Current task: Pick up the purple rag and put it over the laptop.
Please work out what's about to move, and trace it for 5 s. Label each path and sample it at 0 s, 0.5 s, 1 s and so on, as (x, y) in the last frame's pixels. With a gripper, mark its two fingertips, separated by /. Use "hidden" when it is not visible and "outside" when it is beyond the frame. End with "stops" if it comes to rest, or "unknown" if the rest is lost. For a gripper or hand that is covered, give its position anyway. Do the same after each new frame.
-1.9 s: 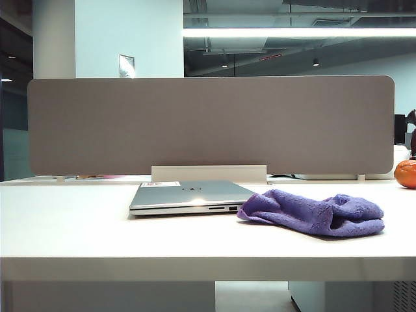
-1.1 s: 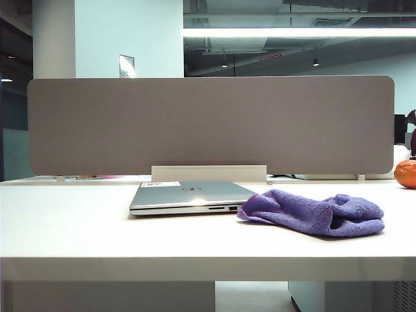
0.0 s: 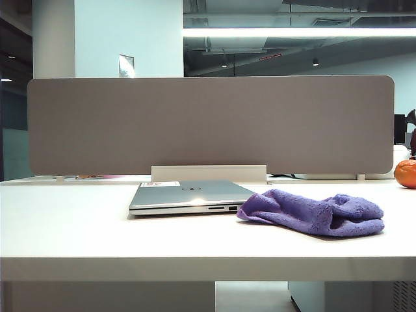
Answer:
purple rag: (314, 213) (314, 213) (314, 213) (314, 213) (314, 213) (314, 213) (314, 213) (314, 213) (314, 215) (307, 187) (285, 159)
robot's left gripper: outside outside (0, 27)/(2, 26) (106, 52)/(107, 51) (223, 105)/(225, 104) (276, 142)/(278, 141) (280, 189)/(303, 187) (287, 190)/(338, 185) (295, 213)/(347, 212) (318, 212)/(322, 212) (277, 123)/(280, 123)

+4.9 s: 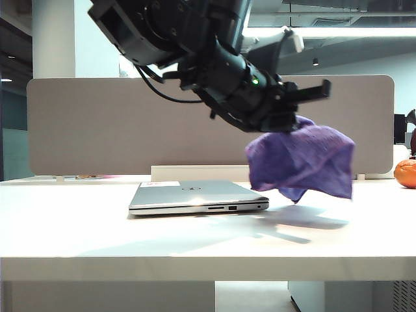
purple rag: (300, 160) (227, 153) (187, 165) (170, 180) (170, 167) (171, 174) (172, 183) stops
robot's left gripper: (293, 127)/(295, 127) (220, 120)/(222, 120) (181, 151)/(194, 151) (164, 164)/(202, 166) (165, 124)/(203, 122) (181, 112)/(217, 105) (188, 114)/(188, 114) (157, 84)/(158, 84) (120, 57)/(122, 57) (63, 29)/(65, 29) (8, 29)/(10, 28)

